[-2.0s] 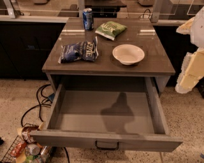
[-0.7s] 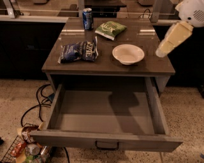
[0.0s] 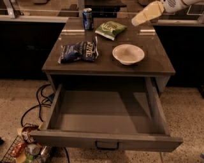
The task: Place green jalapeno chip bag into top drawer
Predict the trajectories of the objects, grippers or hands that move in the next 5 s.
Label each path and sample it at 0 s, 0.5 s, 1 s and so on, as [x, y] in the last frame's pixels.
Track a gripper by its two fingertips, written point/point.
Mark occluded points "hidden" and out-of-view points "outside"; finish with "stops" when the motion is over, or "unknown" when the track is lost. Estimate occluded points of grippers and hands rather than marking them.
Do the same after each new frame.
robot gripper with cream fingers: [134, 22]/[152, 0] [128, 17]/[146, 0] [120, 15]/[139, 0] [111, 14]/[132, 0] [100, 12]/[123, 0] [92, 12]/[117, 1] [87, 12]/[115, 2] [86, 18]/[117, 9] [84, 27]/[121, 18] [90, 34]/[125, 24] [93, 37]/[127, 27]

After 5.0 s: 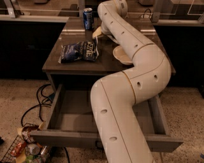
green jalapeno chip bag: [114, 32] [113, 32] [112, 32] [113, 31] [117, 28] [125, 22] [138, 13] [146, 11] [154, 10] [159, 9] [159, 12]
robot gripper with cream fingers: [93, 37]/[127, 27] [96, 37]/[123, 28] [100, 36]/[117, 30] [105, 34]/[111, 31] [109, 31]/[115, 28] [118, 25]/[123, 22] [130, 15]/[136, 12] [139, 13]/[144, 10] [147, 10]/[152, 8] [153, 10]/[158, 7] [154, 12]/[159, 9]

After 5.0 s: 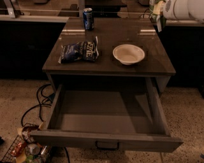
green jalapeno chip bag: [159, 12] [161, 12] [160, 11] [157, 10] [150, 10] [149, 17] [146, 30] [141, 41] [136, 48] [130, 58] [121, 78]
robot gripper with cream fingers: [154, 12]/[159, 9] [157, 13]/[161, 9] [156, 12]/[160, 8] [153, 10]/[156, 7] [148, 10]/[150, 7] [147, 22]/[149, 18] [144, 38]/[146, 33] [141, 50]/[143, 45] [138, 57]/[139, 51] [132, 68]/[134, 62] [123, 88]/[125, 82]

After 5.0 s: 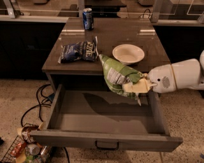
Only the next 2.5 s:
green jalapeno chip bag: [121, 78] [113, 94] [105, 103] [100, 108] [98, 109] [95, 110]
robot gripper with cream fingers: [123, 88]/[125, 82] [115, 103]/[117, 97] [108, 110]/[110, 105] [103, 114]/[104, 108] [100, 115]/[100, 106] [97, 117]/[97, 105]

